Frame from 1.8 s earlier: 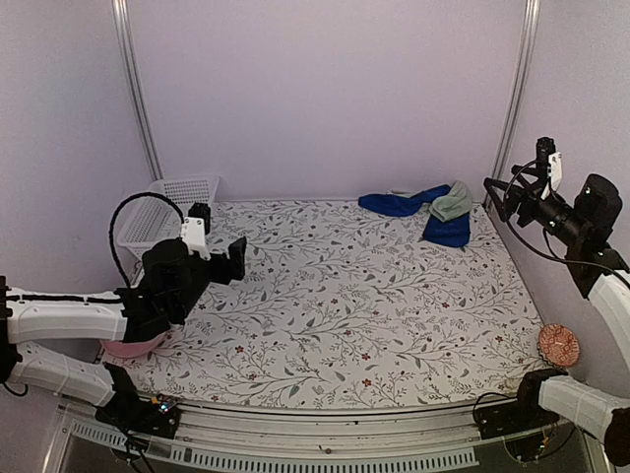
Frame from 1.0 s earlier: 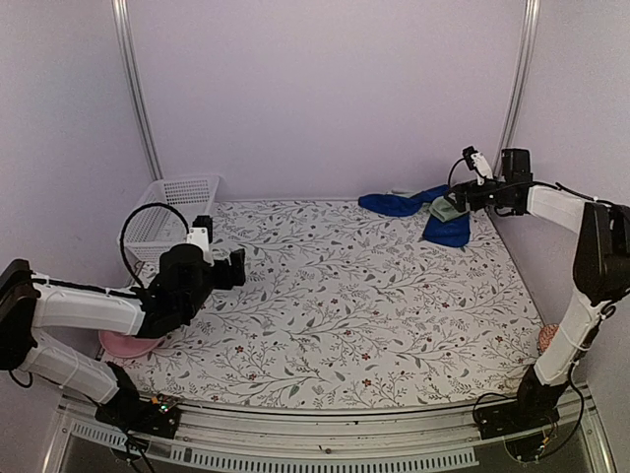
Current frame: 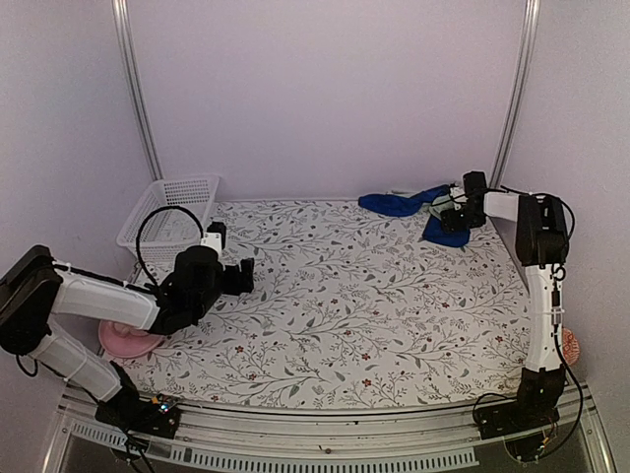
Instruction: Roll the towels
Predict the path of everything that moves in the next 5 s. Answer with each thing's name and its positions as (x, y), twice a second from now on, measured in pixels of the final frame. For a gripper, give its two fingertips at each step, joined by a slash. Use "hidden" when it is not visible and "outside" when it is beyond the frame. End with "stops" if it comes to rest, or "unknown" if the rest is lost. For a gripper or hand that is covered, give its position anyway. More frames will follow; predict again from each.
light green panda towel: (445, 202) (445, 202) (445, 202) (445, 202) (441, 190) (424, 207) (400, 255) (383, 290) (391, 295) (405, 296) (413, 296)
robot's left gripper: (216, 258)/(252, 261) (219, 260)/(255, 263) (222, 262)/(257, 266) (223, 264)/(259, 268) (224, 264)/(259, 268) (227, 259)/(263, 264) (236, 255)/(269, 263) (251, 260)/(282, 274) (314, 249)/(341, 268) (343, 281)/(361, 295) (355, 292)/(369, 302)
robot's right gripper: (441, 225)/(464, 221) (442, 221)/(464, 216) (442, 215)/(463, 210) (448, 217)/(455, 215) (455, 195)/(456, 195) (429, 159)/(430, 158) (420, 173)/(420, 171) (394, 243)/(394, 242) (429, 219)/(430, 218) (466, 253)/(467, 252) (474, 251)/(475, 250)

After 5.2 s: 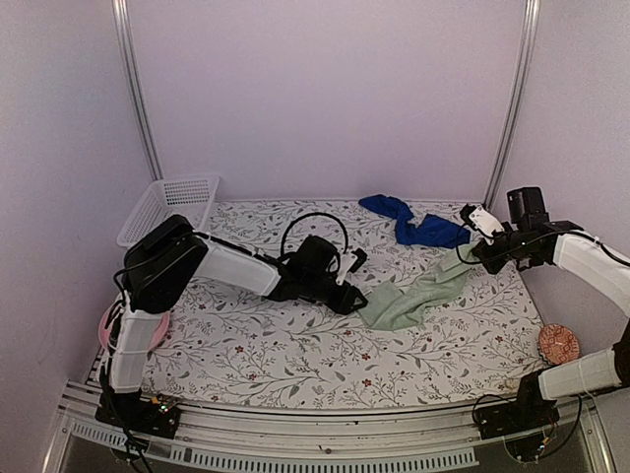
light green panda towel: (414, 295) (417, 293) (388, 277) (349, 282) (306, 303) (295, 301) (293, 303) (293, 304) (295, 303) (300, 308) (305, 313)
robot's left gripper: (355, 297)/(366, 304) (362, 300)/(362, 300) (354, 251)/(354, 251) (286, 212)/(286, 212) (259, 211)/(259, 211) (244, 226)/(244, 226) (234, 223)/(234, 223) (235, 224)/(235, 224) (230, 219)/(230, 219) (230, 220)/(230, 220) (227, 251)/(227, 251)
robot's right gripper: (474, 252)/(475, 251) (474, 249)/(475, 248) (473, 234)/(475, 233) (453, 253)/(462, 233) (419, 300)/(424, 260) (385, 338)/(385, 304) (378, 327)/(385, 295) (376, 320)/(383, 297) (391, 293)/(392, 290) (394, 306)/(395, 302) (396, 315)/(399, 302)

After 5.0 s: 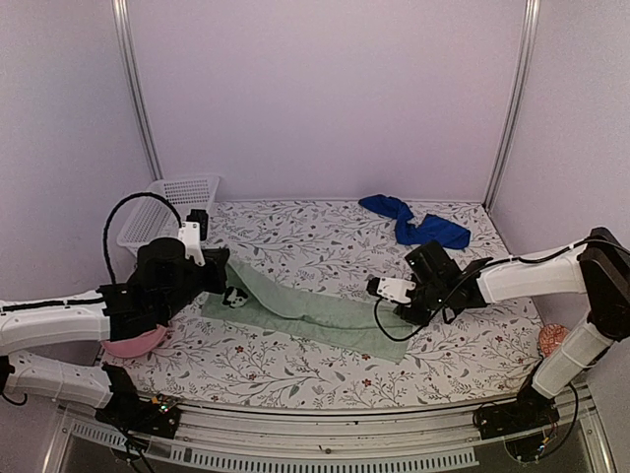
light green panda towel: (305, 313) (308, 314) (309, 314) (311, 315) (313, 316) (324, 318) (354, 311) (362, 309) stops
robot's left gripper: (227, 252)/(227, 252) (227, 256)/(227, 256) (227, 256)/(227, 256) (226, 262)/(226, 262) (225, 267)/(225, 267) (226, 273)/(226, 273) (248, 299)/(248, 299) (245, 316)/(269, 323) (232, 282)/(265, 302) (271, 307)/(291, 344) (256, 312)/(268, 346)
robot's right gripper: (397, 312)/(401, 297) (399, 304)/(405, 286) (395, 314)/(400, 297) (396, 305)/(404, 288) (396, 312)/(401, 302) (403, 306)/(404, 305) (437, 260)/(438, 259) (448, 260)/(449, 259) stops

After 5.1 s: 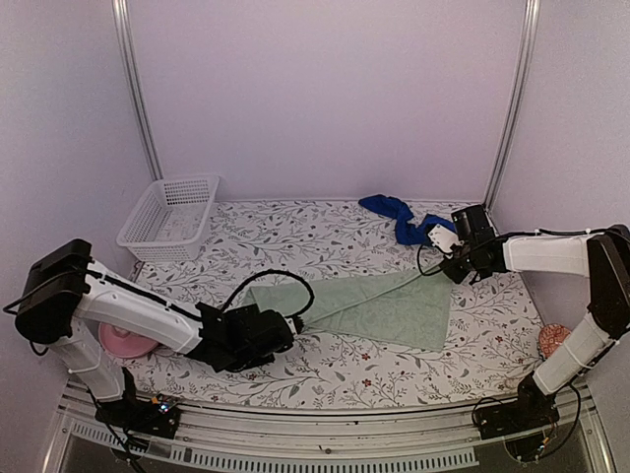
robot's left gripper: (252, 313)/(263, 346) (259, 307)/(268, 340) (274, 306)/(280, 336) (275, 305)/(281, 334) (277, 300)/(282, 327) (277, 291)/(285, 318) (281, 297)/(292, 332) (272, 312)/(280, 340) (275, 319)/(281, 341) (278, 321)/(283, 335) (277, 326)/(283, 341)

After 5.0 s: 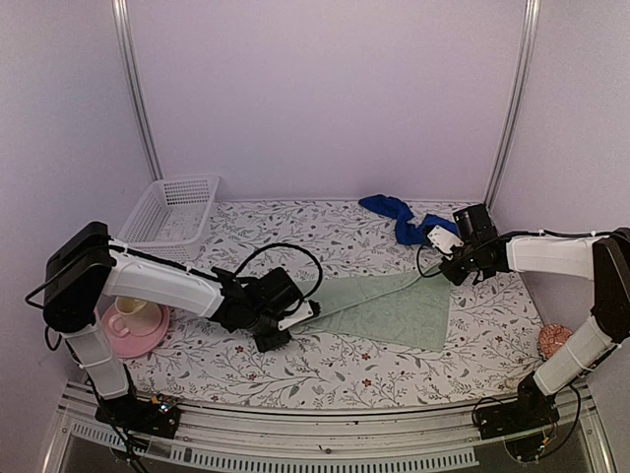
light green panda towel: (363, 308) (363, 308) (363, 308) (363, 308) (365, 307) (366, 300) (369, 291) (363, 292) (353, 292) (352, 276) (352, 286)
robot's left gripper: (277, 326)/(283, 341) (281, 329)/(285, 339) (278, 328)/(284, 339) (278, 334)/(282, 341) (278, 334)/(278, 334) (263, 283)/(263, 283) (260, 252)/(260, 252) (245, 242)/(245, 242) (261, 252)/(261, 252) (260, 240)/(260, 240) (260, 257)/(260, 257)
robot's right gripper: (447, 264)/(449, 261) (447, 263)/(449, 260) (446, 263)/(448, 260) (446, 263)/(448, 261) (447, 260)/(448, 259) (453, 238)/(454, 237) (461, 226)/(461, 224) (459, 246)/(460, 245) (449, 256)/(450, 255) (444, 237)/(445, 236) (449, 260)/(450, 259)

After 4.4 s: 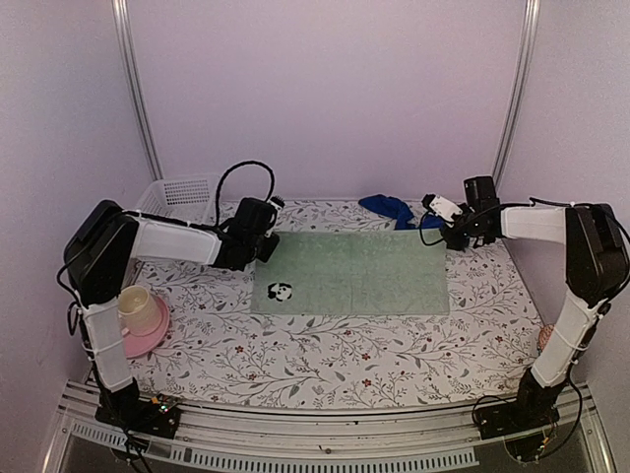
light green panda towel: (351, 274) (352, 284) (352, 292) stops
robot's left gripper: (260, 234)/(260, 234) (259, 255)/(259, 255) (263, 271)/(263, 271) (256, 279)/(256, 279) (259, 287)/(259, 287) (257, 295)/(257, 295) (258, 302)/(260, 303) (249, 291)/(269, 306) (240, 277)/(272, 297) (234, 279)/(267, 297) (227, 287)/(260, 304)
robot's right gripper: (443, 230)/(444, 229) (449, 255)/(449, 254) (452, 276)/(452, 275) (452, 282)/(452, 281) (452, 298)/(453, 296) (450, 309)/(450, 304) (451, 312)/(452, 301) (451, 310)/(456, 285) (435, 278)/(451, 260) (439, 293)/(454, 290) (437, 298)/(451, 297)

